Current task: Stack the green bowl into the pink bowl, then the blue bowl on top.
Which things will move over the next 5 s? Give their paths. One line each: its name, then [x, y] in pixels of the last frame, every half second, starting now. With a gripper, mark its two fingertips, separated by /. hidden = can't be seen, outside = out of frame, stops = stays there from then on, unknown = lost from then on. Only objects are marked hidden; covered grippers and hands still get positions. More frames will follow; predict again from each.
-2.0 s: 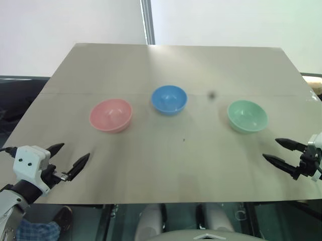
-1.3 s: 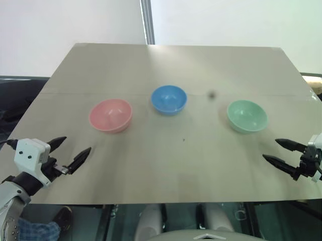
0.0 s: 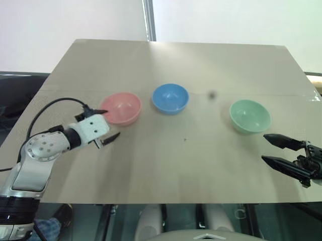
pink bowl: [121, 109] [112, 104] [145, 105] [185, 111] [184, 129] [182, 139] [182, 146] stops
left gripper: [108, 111]/[120, 133] [112, 117]/[118, 124] [137, 118]/[141, 124] [166, 121]/[169, 127] [166, 132]/[166, 135] [170, 112]/[162, 122] [175, 83]/[157, 103] [127, 100]/[128, 122] [118, 82]/[124, 104] [119, 82]/[124, 104] [120, 80]/[126, 103]
right gripper: [263, 135]/[261, 156] [263, 135]/[257, 155] [260, 133]/[253, 152] [256, 131]/[249, 150] [254, 131]/[245, 150] [254, 130]/[245, 148] [254, 130]/[245, 147] [264, 130]/[254, 148] [273, 118]/[260, 134] [246, 119]/[242, 143] [246, 123]/[242, 136]

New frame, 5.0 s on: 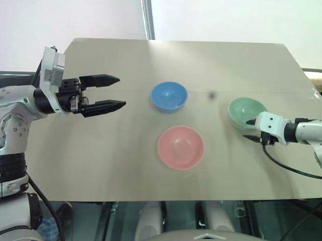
pink bowl: [181, 148] [181, 148] [181, 148] [189, 140] [181, 147] stops
green bowl: [249, 116] [246, 115] [202, 130] [195, 130] [183, 144] stops
left gripper: [120, 80]/[126, 103] [121, 79]/[128, 102] [122, 76]/[129, 99] [123, 77]/[129, 99] [123, 77]/[129, 99] [121, 77]/[128, 99] [118, 79]/[125, 102] [117, 83]/[125, 105] [120, 83]/[127, 106] [131, 80]/[138, 103] [162, 87]/[160, 108]
right gripper: [246, 123]/[242, 136] [241, 130]/[238, 135] [205, 150]/[203, 157] [197, 138]/[200, 164] [207, 115]/[209, 142] [207, 93]/[203, 115] [198, 94]/[195, 115] [213, 91]/[210, 114] [225, 96]/[227, 123] [224, 95]/[225, 122] [223, 92]/[223, 120]

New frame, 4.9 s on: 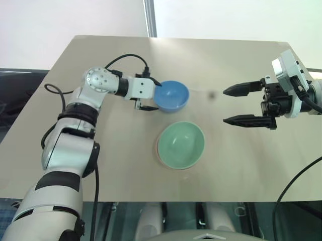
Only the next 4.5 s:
blue bowl: [170, 98] [169, 94] [169, 90] [176, 69] [182, 109] [189, 125] [184, 133] [180, 136] stops
left gripper: [162, 85]/[159, 108] [164, 92]/[162, 107] [166, 98]/[164, 105] [164, 80]/[170, 92] [165, 117]/[168, 130] [181, 126]/[173, 141] [185, 119]/[172, 137] [162, 119]/[153, 137] [115, 120]/[115, 137] [69, 122]/[77, 137]
right gripper: [223, 92]/[223, 120] [223, 90]/[222, 119] [222, 87]/[221, 117] [224, 88]/[223, 118] [227, 86]/[225, 116] [229, 85]/[226, 115] [230, 84]/[227, 115] [243, 88]/[240, 116] [275, 97]/[270, 123] [307, 107]/[299, 129]

